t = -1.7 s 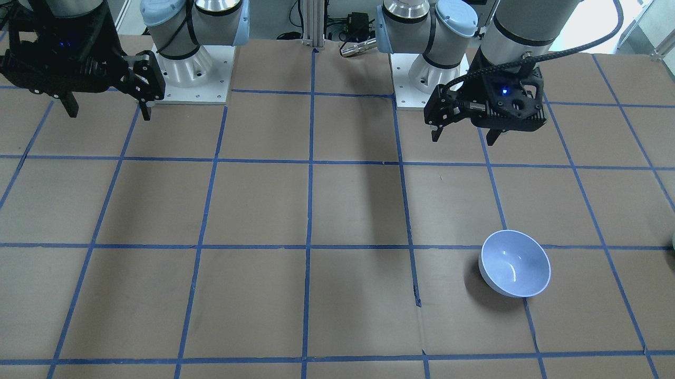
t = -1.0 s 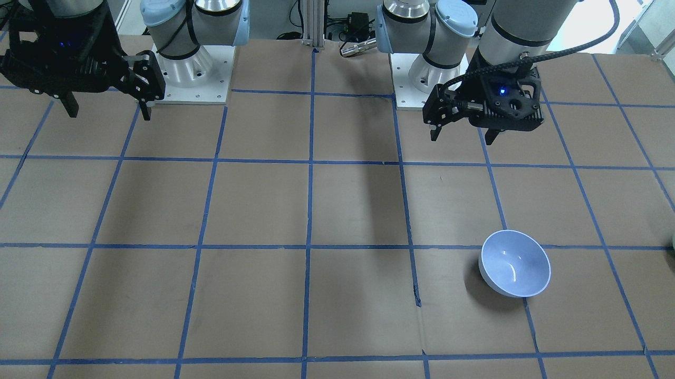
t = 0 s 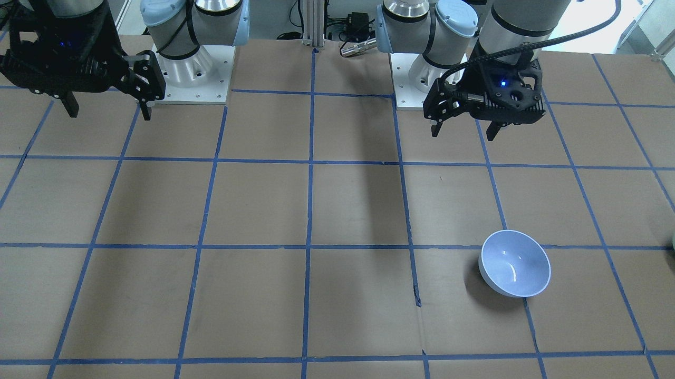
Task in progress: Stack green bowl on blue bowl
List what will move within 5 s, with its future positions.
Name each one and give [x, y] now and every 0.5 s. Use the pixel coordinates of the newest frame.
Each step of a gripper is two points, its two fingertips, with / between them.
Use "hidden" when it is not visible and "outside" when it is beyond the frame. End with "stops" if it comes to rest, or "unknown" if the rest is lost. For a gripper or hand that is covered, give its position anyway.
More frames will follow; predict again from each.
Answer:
robot's left gripper: [485, 138]/[435, 134] [510, 145]/[459, 138] [565, 150]/[513, 137] [625, 156]/[575, 135] [669, 163]/[622, 138] outside/[656, 137] outside outside outside outside outside

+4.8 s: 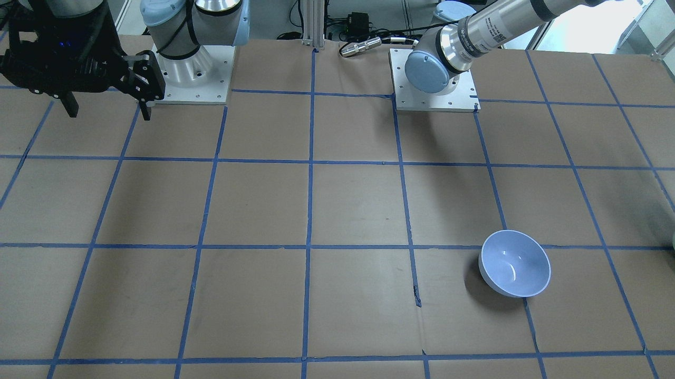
robot's left gripper: outside outside outside/[671, 204] outside outside outside outside outside outside [650, 234]/[648, 232] [571, 238]/[569, 236]

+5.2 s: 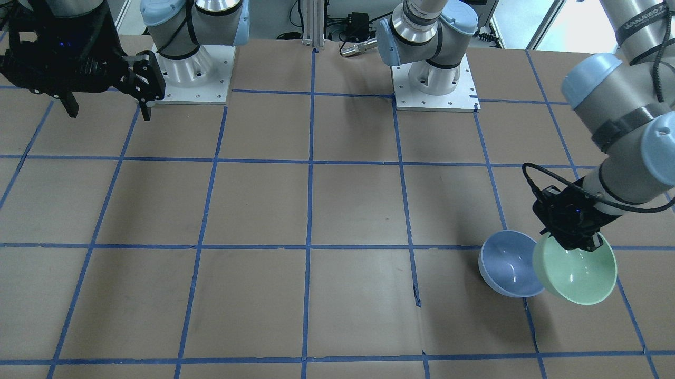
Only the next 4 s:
green bowl: [575, 268] [555, 267] [535, 265] [519, 263] stops
robot's left gripper: [547, 235]/[545, 233] [517, 225]/[515, 223] [506, 227]/[504, 225] [506, 234]/[493, 219] [524, 225]/[489, 196] [524, 173]/[477, 155] [498, 144]/[448, 139] [477, 132]/[427, 129] [475, 129]/[425, 125]

